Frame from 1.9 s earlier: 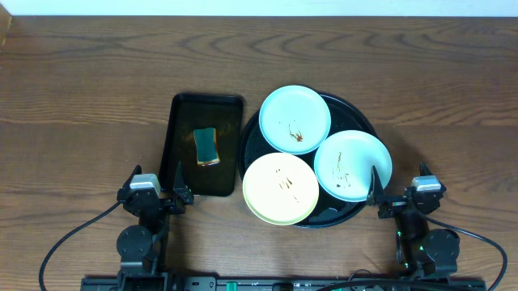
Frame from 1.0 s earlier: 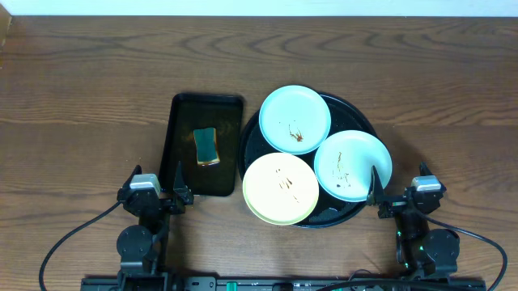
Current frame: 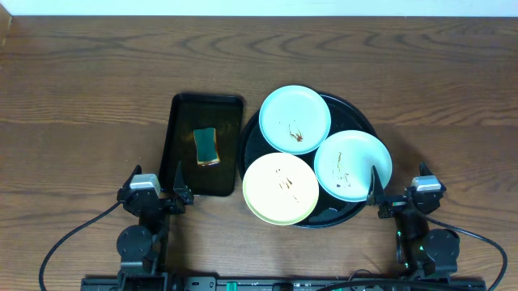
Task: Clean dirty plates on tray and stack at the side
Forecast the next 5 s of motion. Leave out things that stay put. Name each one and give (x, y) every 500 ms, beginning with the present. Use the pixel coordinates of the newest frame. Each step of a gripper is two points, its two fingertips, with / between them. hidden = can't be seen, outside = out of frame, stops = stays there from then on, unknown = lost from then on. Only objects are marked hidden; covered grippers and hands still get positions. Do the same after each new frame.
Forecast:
robot's left gripper: (141, 167)/(179, 164) (141, 167)/(179, 164) (149, 178)/(185, 174) (144, 174)/(181, 170) (155, 175)/(191, 170) (148, 148)/(185, 142) (148, 134)/(185, 128) (169, 131)/(203, 129) (192, 149)/(216, 146) (195, 150)/(216, 147) (197, 148)/(216, 146)
robot's right gripper: (374, 167)/(418, 164) (376, 166)/(420, 164) (372, 170)/(414, 170) (372, 158)/(414, 158) (360, 152)/(401, 150) stops

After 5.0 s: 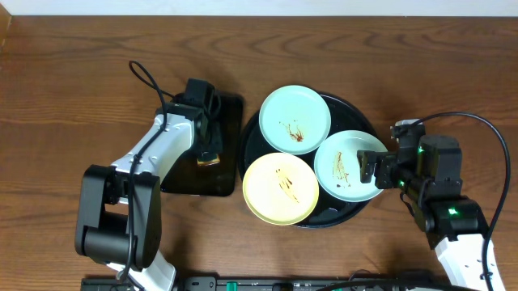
robot's left gripper: (197, 148)/(216, 146) (199, 151)/(215, 148) (206, 149)/(208, 149) (202, 145)/(204, 145) (202, 148)/(204, 148) (203, 148)/(204, 148) (203, 148)/(204, 148) (203, 148)/(204, 148) (203, 149)/(204, 149) (203, 149)/(204, 149) (204, 144)/(205, 144)
robot's right gripper: (359, 153)/(399, 151) (359, 153)/(399, 151) (359, 153)/(399, 151) (363, 142)/(400, 140) (362, 138)/(387, 137) (367, 159)/(387, 160) (369, 158)/(386, 158) (374, 149)/(403, 151) (377, 162)/(395, 165) (381, 164)/(387, 165) (383, 165)/(383, 165)

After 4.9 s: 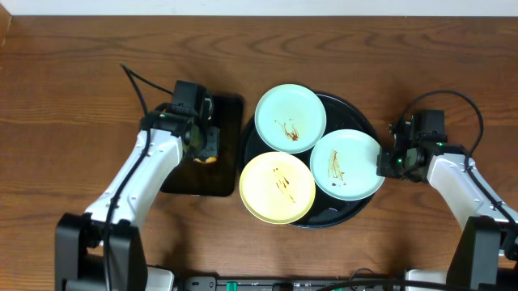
green and orange sponge: (205, 145) (206, 139) (207, 128) (195, 91) (193, 91) (198, 132) (215, 141) (264, 130) (304, 138) (329, 159) (347, 176)
robot's left gripper: (204, 146)/(205, 146) (203, 140)/(205, 141) (205, 129)/(207, 129) (189, 96)/(191, 96) (186, 99)/(188, 100) (195, 143)/(196, 143) (203, 149)/(204, 149) (261, 130)/(262, 130) (323, 148)/(324, 148) (348, 176)/(349, 177) (343, 174)/(344, 175)

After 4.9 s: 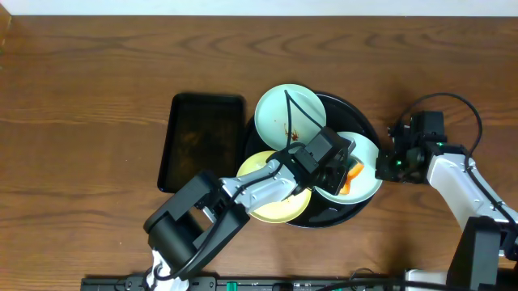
green and orange sponge: (348, 175) (344, 181) (339, 186) (342, 171) (337, 145) (335, 143) (331, 151) (308, 150) (248, 144) (198, 142) (193, 141)
light blue plate with brown streaks: (346, 167) (345, 170) (344, 172) (345, 168) (345, 169) (345, 170) (346, 171) (345, 172) (345, 170) (354, 160) (369, 145)
robot's left gripper: (344, 176)/(345, 177) (325, 150)/(327, 150) (334, 187)/(336, 188) (338, 169)/(340, 170) (331, 139)/(333, 140) (333, 140)/(335, 140) (328, 150)/(329, 150) (314, 155)/(315, 156) (232, 141)/(233, 141) (190, 142)/(192, 141) (188, 141)/(190, 141)
robot's right gripper: (381, 169)/(381, 169) (381, 171)/(381, 171) (381, 171)/(381, 171) (380, 172)/(380, 172) (380, 173)/(380, 173) (380, 173)/(380, 173) (381, 173)/(381, 173) (376, 171)/(388, 174) (381, 171)/(381, 171) (390, 154)/(390, 154) (413, 139)/(413, 139)

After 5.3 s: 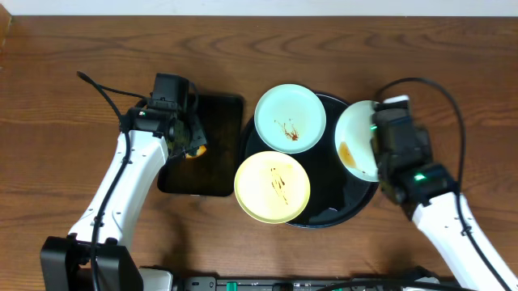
green and orange sponge: (193, 141) (193, 141) (193, 141) (193, 141) (193, 141) (193, 141) (193, 141) (193, 141) (193, 141) (203, 140) (252, 139)
light blue plate with brown streaks: (371, 141) (364, 137) (365, 135) (374, 132) (406, 133) (421, 137) (437, 142) (443, 144) stops
light blue plate with red stain: (291, 118) (291, 118) (291, 118) (291, 118) (291, 118) (291, 118) (291, 118) (291, 118) (291, 118) (291, 117) (302, 107)
yellow plate: (272, 187) (272, 187) (272, 187) (272, 187) (272, 187) (272, 187) (272, 187) (272, 187) (272, 187) (283, 187) (308, 175)
robot's left gripper: (188, 141)/(190, 141) (188, 141)/(190, 141) (188, 141)/(190, 141) (188, 141)/(190, 141) (188, 141)/(190, 141) (188, 141)/(190, 141) (188, 141)/(190, 141) (188, 142)/(190, 141) (188, 142)/(190, 141) (197, 142)/(199, 141) (249, 142)/(250, 142)
robot's right gripper: (404, 131)/(404, 131) (392, 125)/(392, 125) (395, 124)/(395, 124) (410, 129)/(410, 129) (488, 156)/(488, 156) (493, 159)/(493, 159) (466, 143)/(474, 153) (361, 158)/(372, 162) (312, 184)/(324, 184) (317, 186)/(317, 186) (345, 172)/(345, 172)

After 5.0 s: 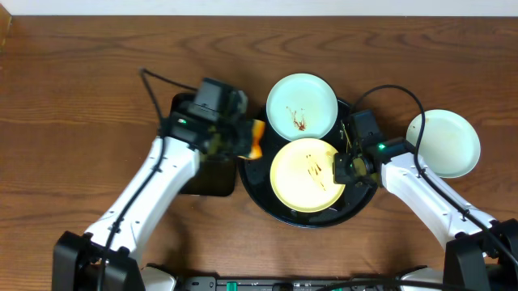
green and orange sponge: (252, 139) (304, 167) (325, 189) (323, 188) (324, 186) (323, 186) (325, 188) stops
yellow plate: (308, 175) (307, 184) (311, 186) stops
robot's left gripper: (249, 142)/(250, 142) (301, 169)/(303, 169) (325, 191)/(327, 191) stops
robot's right gripper: (345, 172)/(345, 172) (344, 180)/(344, 180) (346, 181)/(346, 181) (349, 182)/(349, 182) (350, 183)/(350, 183) (344, 186)/(348, 186) (343, 189)/(347, 189) (361, 179)/(366, 180) (353, 194)/(358, 195) (351, 192)/(357, 194) (350, 185)/(356, 186)

